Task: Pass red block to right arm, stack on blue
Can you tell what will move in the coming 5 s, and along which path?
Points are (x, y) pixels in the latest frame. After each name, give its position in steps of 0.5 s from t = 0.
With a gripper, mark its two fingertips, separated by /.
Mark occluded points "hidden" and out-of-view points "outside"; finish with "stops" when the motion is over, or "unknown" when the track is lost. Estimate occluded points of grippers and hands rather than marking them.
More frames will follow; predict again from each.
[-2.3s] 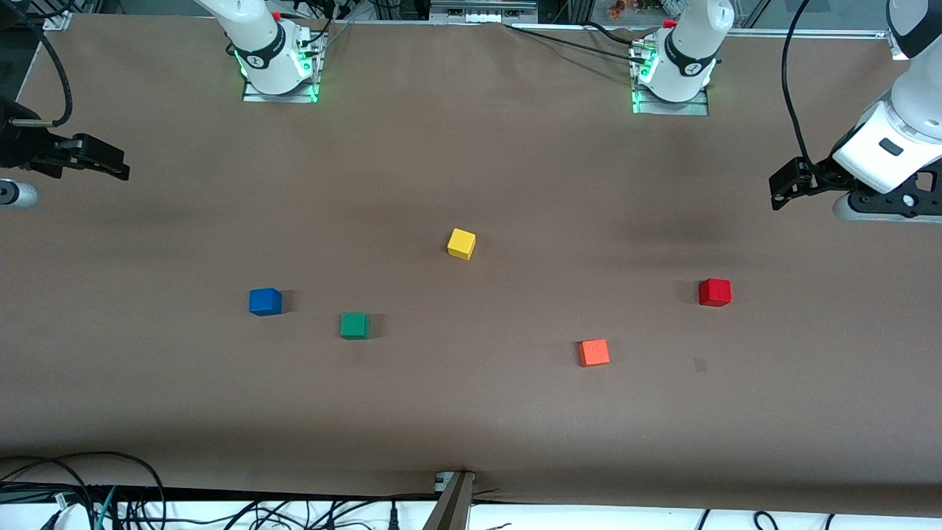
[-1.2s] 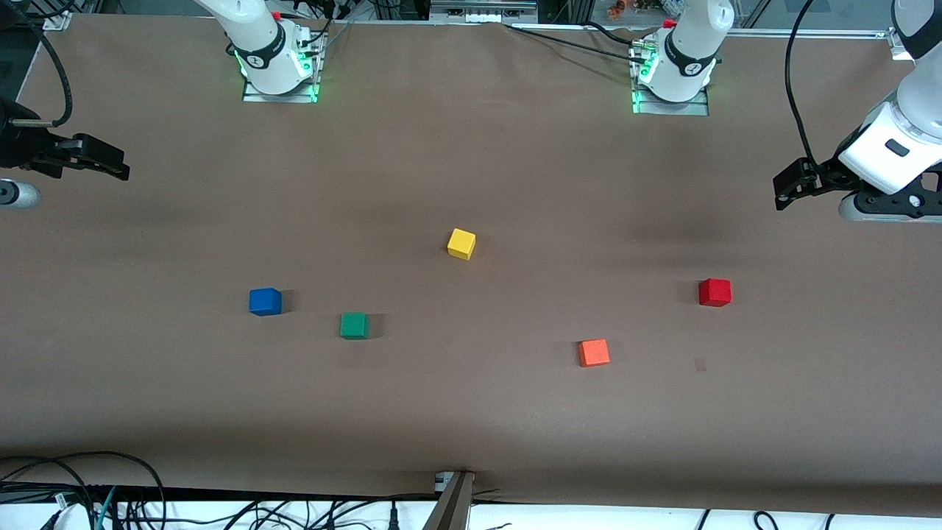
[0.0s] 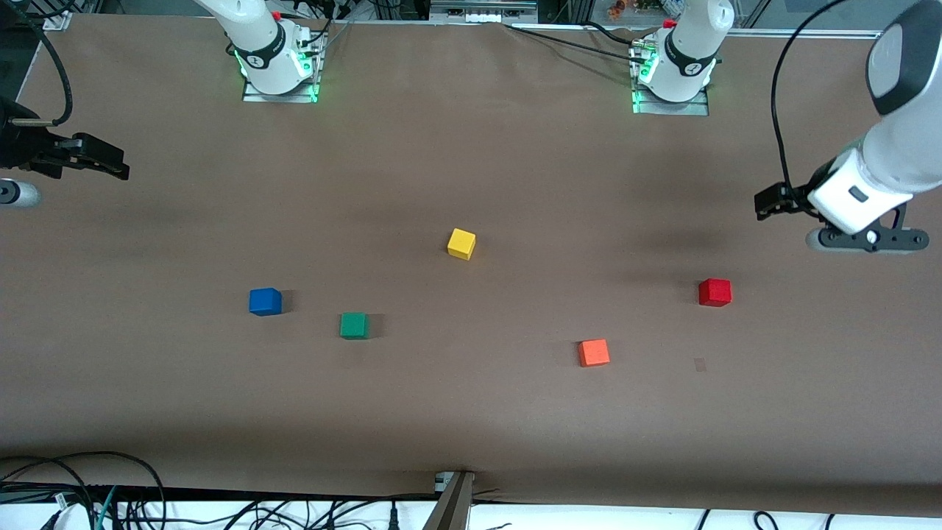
red block: (715, 293) (715, 293) (715, 293) (714, 293) (712, 295) (686, 298) (638, 296) (578, 284) (525, 273) (484, 267) (449, 262)
robot's left gripper: (760, 215)/(816, 216) (752, 293)/(799, 296) (715, 303)/(756, 306) (697, 290)/(736, 293) (697, 292)/(720, 294) (682, 303)/(705, 307) (623, 291)/(647, 297) (563, 273)/(587, 282) (508, 259)/(526, 278) (469, 252)/(480, 279) (433, 248)/(443, 276)
robot's right gripper: (63, 174)/(125, 175) (62, 176)/(123, 177) (63, 180)/(124, 181) (65, 182)/(126, 183) (66, 183)/(127, 183) (70, 185)/(130, 185) (122, 210)/(174, 208) (227, 228)/(260, 224) (316, 256)/(325, 258) (369, 268)/(369, 274) (400, 264)/(397, 272)

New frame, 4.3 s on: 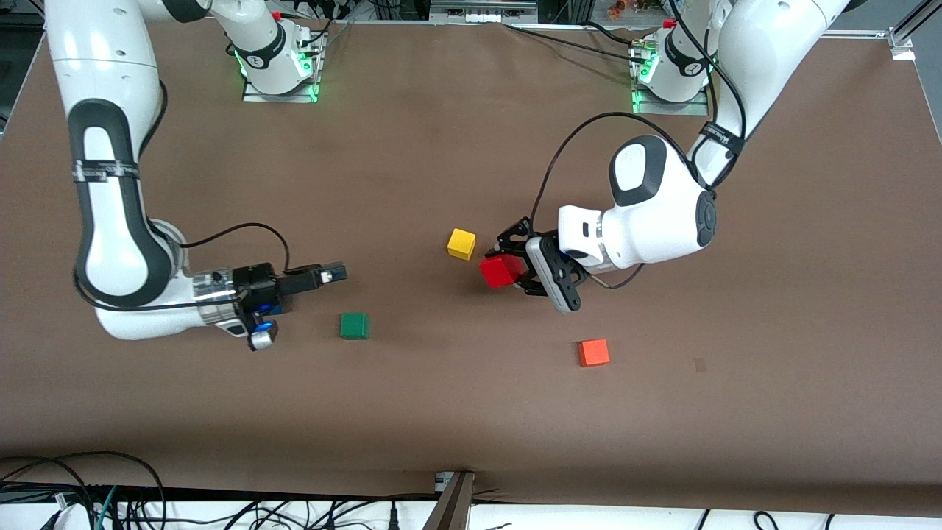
red block: (499, 269) (464, 264) (436, 261) (427, 261) (422, 258) (424, 259) (424, 259) (395, 270) (337, 293) (278, 311) (243, 309)
robot's left gripper: (488, 255)/(500, 279) (439, 244)/(449, 271) (425, 246)/(434, 275) (416, 250)/(424, 278) (410, 246)/(418, 275) (410, 246)/(418, 276) (412, 236)/(425, 286) (442, 219)/(449, 274) (533, 212)/(534, 263) (596, 213)/(607, 257) (645, 214)/(679, 248)
robot's right gripper: (345, 266)/(348, 271) (394, 266)/(392, 273) (403, 264)/(398, 273) (415, 261)/(408, 270) (420, 259)/(414, 266) (423, 260)/(419, 265) (423, 260)/(419, 264) (402, 270)/(400, 272) (327, 298)/(337, 297) (252, 324)/(276, 319) (224, 318)/(251, 313)

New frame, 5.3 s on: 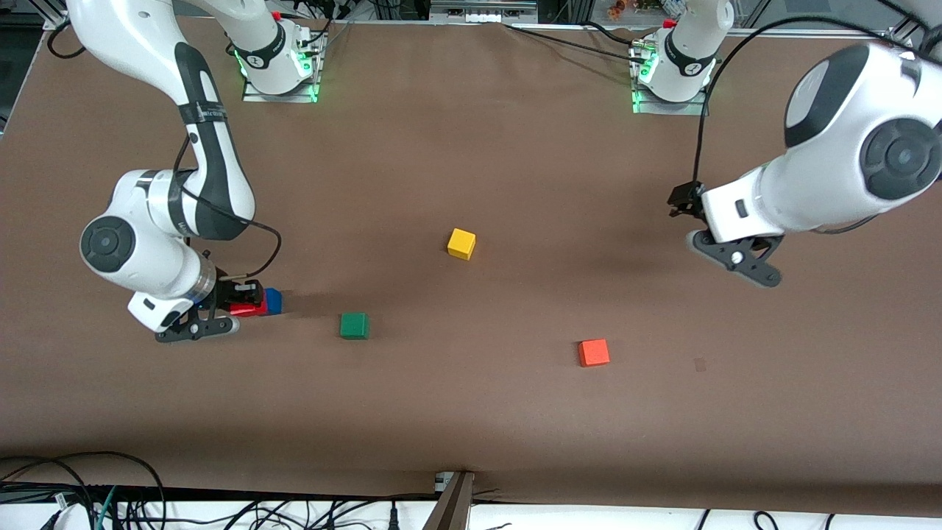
robot's left gripper: (676, 211)/(722, 236) (755, 206)/(815, 218) (780, 186)/(840, 184) (782, 191)/(841, 189) (784, 206)/(843, 204) stops
robot's right gripper: (231, 308)/(256, 304) (236, 299)/(261, 296) (239, 299)/(264, 296) (239, 299)/(263, 296) (239, 298)/(264, 295) (225, 301)/(263, 298) (193, 297)/(239, 293) (134, 253)/(186, 250) (80, 200)/(140, 194) (67, 151)/(129, 143) (79, 154)/(139, 146)

